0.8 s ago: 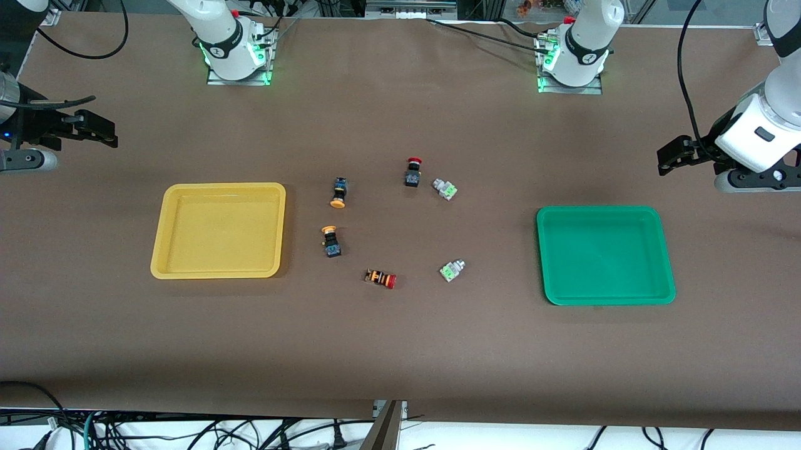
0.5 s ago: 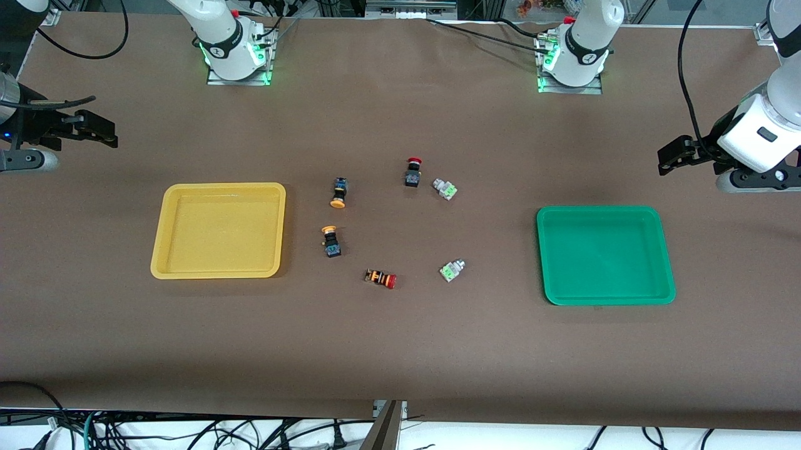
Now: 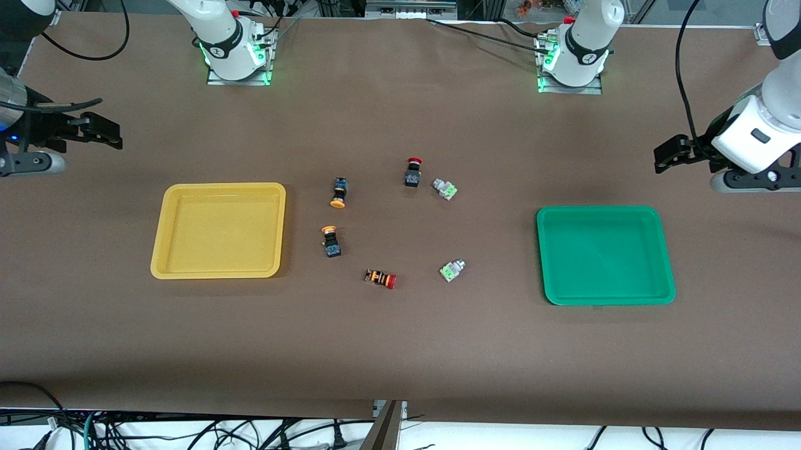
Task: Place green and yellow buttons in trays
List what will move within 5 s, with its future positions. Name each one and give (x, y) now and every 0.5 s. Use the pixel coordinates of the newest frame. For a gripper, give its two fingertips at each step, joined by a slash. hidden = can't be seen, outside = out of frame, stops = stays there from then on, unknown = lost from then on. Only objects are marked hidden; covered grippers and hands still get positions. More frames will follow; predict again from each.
yellow-capped black button: (330, 241) (330, 241) (330, 241) (330, 241) (330, 241) (330, 241) (278, 243) (216, 237) (196, 229) stops
green and white button: (452, 269) (452, 269) (452, 269) (452, 269) hidden hidden hidden (568, 273) (570, 263) (573, 254) (573, 252)
robot's left gripper: (656, 168)/(706, 168) (577, 192)/(621, 199) (510, 246)/(548, 263) (463, 265)/(493, 288) (442, 257)/(468, 279) (435, 254)/(459, 276) (442, 263)/(453, 274) (518, 266)/(532, 276) (578, 258)/(590, 268) (567, 246)/(586, 262) (551, 225)/(584, 243)
robot's right gripper: (68, 149)/(119, 145) (136, 190)/(181, 182) (253, 238)/(289, 222) (304, 248)/(337, 236) (311, 255)/(344, 247) (321, 250)/(339, 246) (285, 253)/(299, 251) (199, 245)/(214, 244) (187, 232)/(201, 232) (185, 234)/(202, 232) (191, 231)/(226, 224)

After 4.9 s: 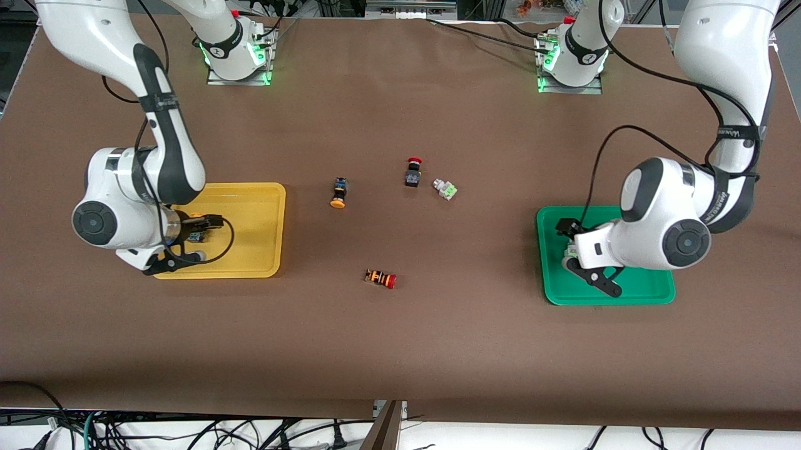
yellow-capped black button: (339, 193) (339, 193) (339, 193) (339, 193) (339, 193) (309, 209) (250, 221) (241, 223) stops
green and white button: (444, 189) (444, 189) (444, 189) (444, 189) (444, 189) (447, 190) (493, 203) (565, 231) (611, 256) (616, 266) (615, 269)
robot's left gripper: (559, 232)/(590, 251) (499, 195)/(535, 194) (463, 194)/(493, 177) (434, 191)/(457, 171) (435, 192)/(451, 178) (438, 193)/(448, 184) (482, 204)/(495, 196) (571, 234)/(587, 232) (607, 257)/(623, 258) (610, 267)/(629, 269) (620, 261)/(665, 268)
robot's right gripper: (184, 232)/(218, 225) (255, 211)/(289, 209) (295, 194)/(329, 197) (321, 189)/(352, 193) (330, 192)/(346, 194) (313, 205)/(324, 207) (238, 225)/(250, 226) (234, 222)/(247, 224) (217, 228)/(252, 232) (193, 230)/(230, 230) (129, 183)/(174, 183)

